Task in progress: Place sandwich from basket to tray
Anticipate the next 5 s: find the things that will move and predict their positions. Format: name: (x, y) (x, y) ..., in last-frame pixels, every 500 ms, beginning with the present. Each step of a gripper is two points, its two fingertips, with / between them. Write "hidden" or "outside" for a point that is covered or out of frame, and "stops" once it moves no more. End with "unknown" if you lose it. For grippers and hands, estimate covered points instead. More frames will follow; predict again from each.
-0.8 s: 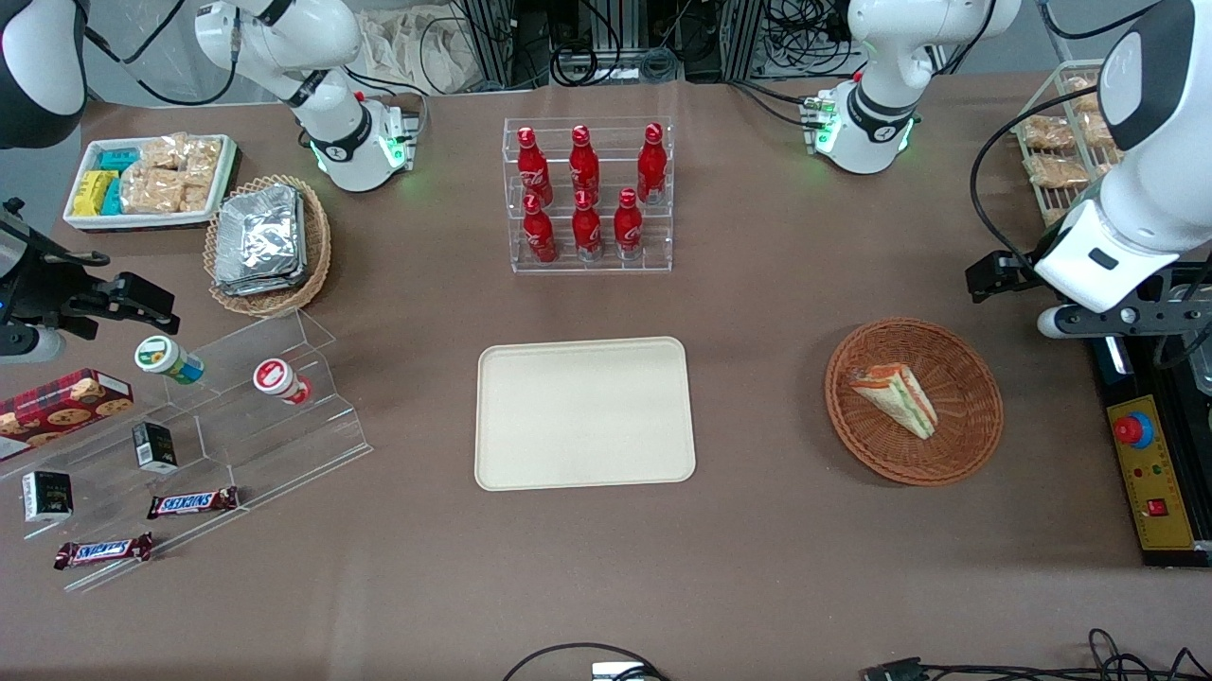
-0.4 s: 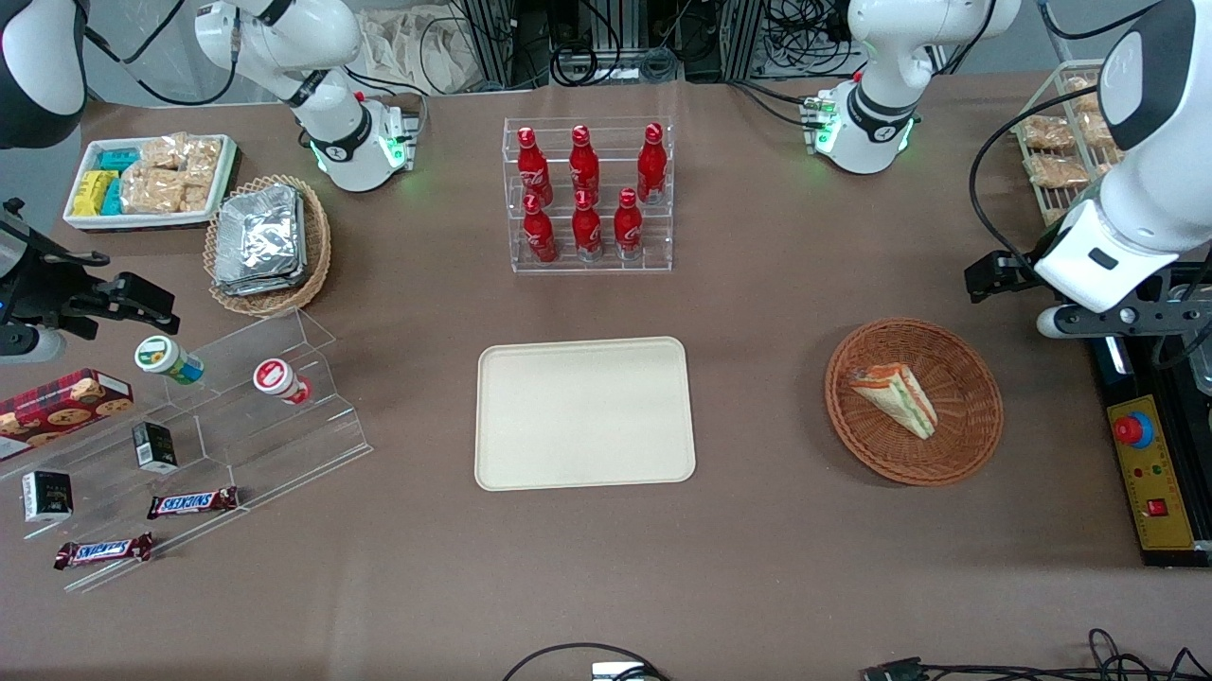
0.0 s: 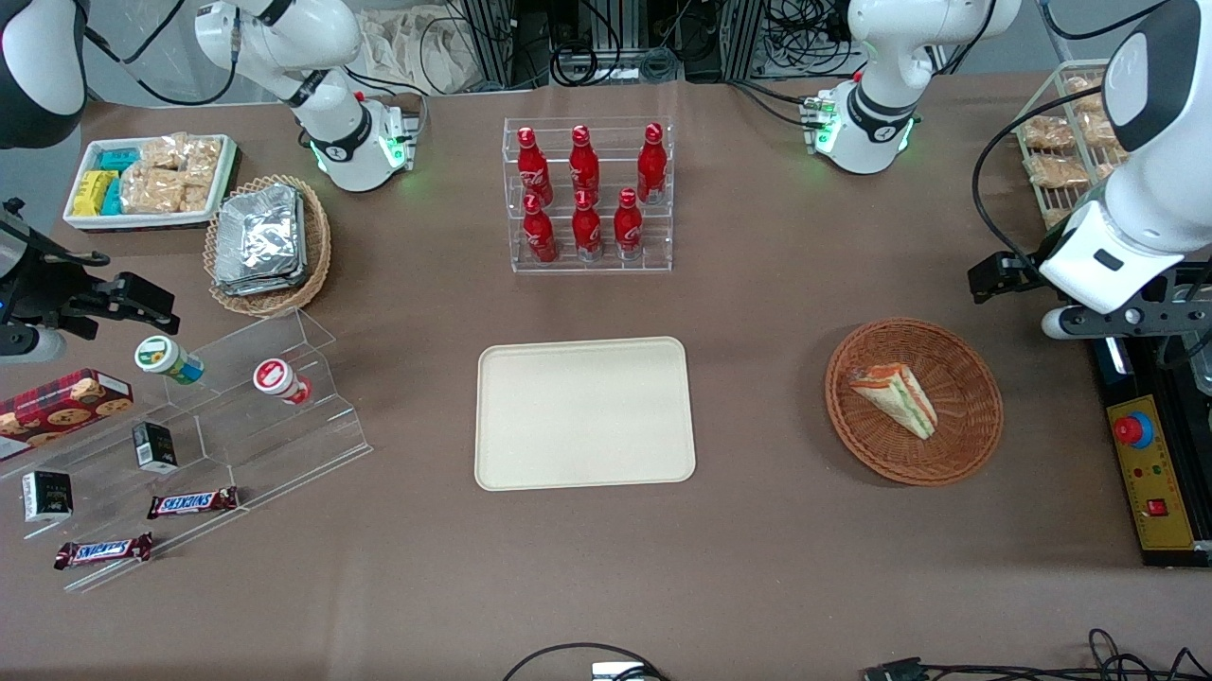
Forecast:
triangular wrapped sandwich: (898, 397) (898, 397) (898, 397) (898, 397) (898, 397) (898, 397) (906, 397) (888, 395) (858, 392) hidden hidden
gripper: (980, 297)/(1056, 292) (982, 318)/(1045, 293) (949, 356)/(1000, 322) (904, 395)/(946, 359) (875, 407)/(913, 373) (874, 404)/(908, 372) (894, 393)/(905, 386) (925, 376)/(935, 373) (804, 377)/(815, 377) (721, 402)/(732, 403) (677, 405)/(688, 407)

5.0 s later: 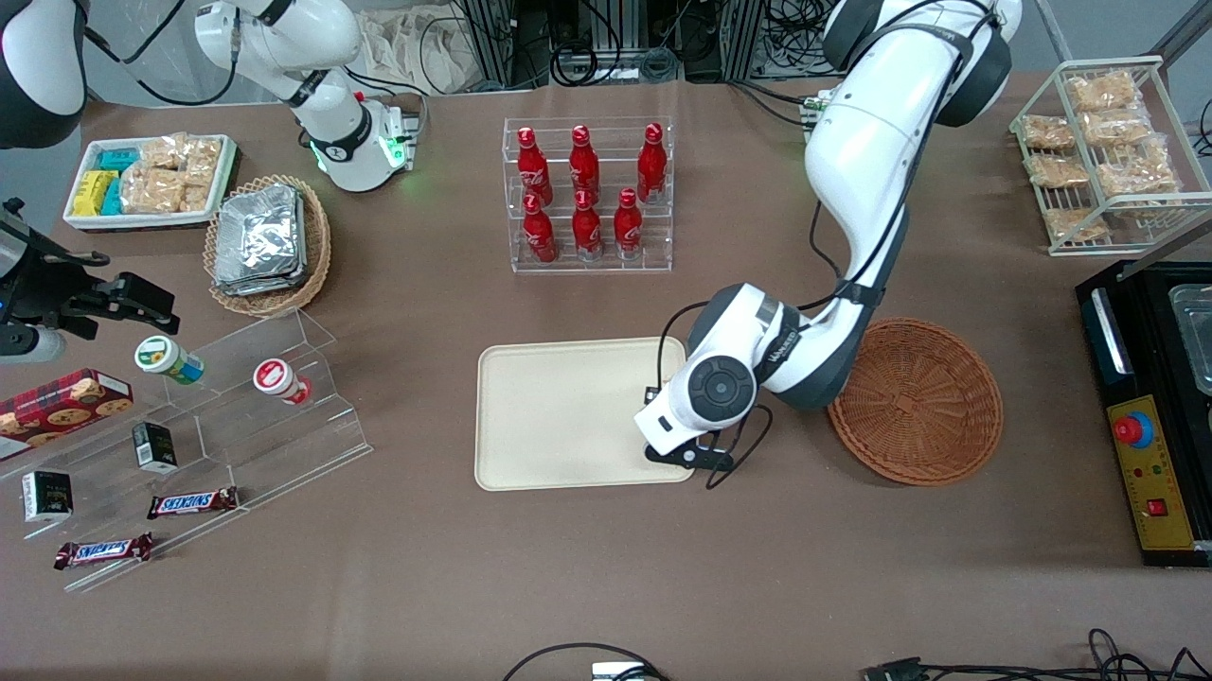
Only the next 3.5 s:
gripper: (675, 405)/(686, 406) (661, 400)/(683, 403) (646, 409)/(699, 416) (777, 385)/(844, 382) (942, 329)/(1012, 319) (980, 297)/(1054, 292) (959, 290)/(1031, 286) (980, 288)/(1055, 289)

